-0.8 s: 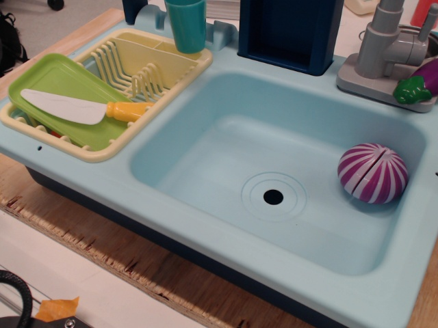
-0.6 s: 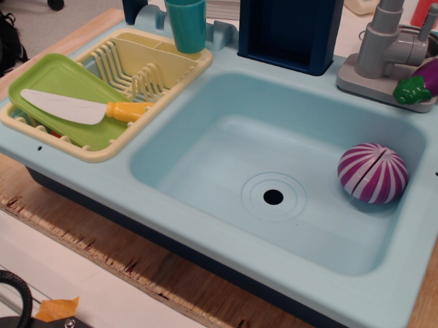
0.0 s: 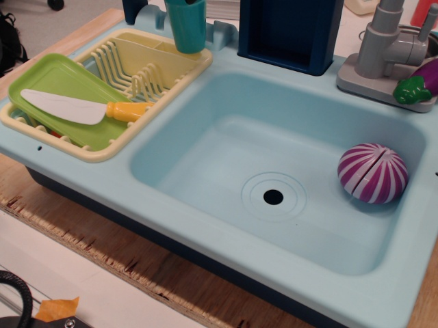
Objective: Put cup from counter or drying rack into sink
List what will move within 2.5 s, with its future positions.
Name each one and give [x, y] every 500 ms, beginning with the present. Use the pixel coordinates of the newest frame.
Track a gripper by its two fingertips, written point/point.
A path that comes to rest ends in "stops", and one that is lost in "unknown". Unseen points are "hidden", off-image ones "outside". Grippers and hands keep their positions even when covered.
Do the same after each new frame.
teal plastic cup: [187, 23] [186, 23] [184, 23] [186, 26] [201, 32] [228, 63]
black robot gripper: [144, 0]/[191, 3] [158, 6]/[204, 13] [165, 20]/[207, 26] [166, 26]/[209, 30] [179, 34]/[226, 36] [203, 68]/[257, 66]

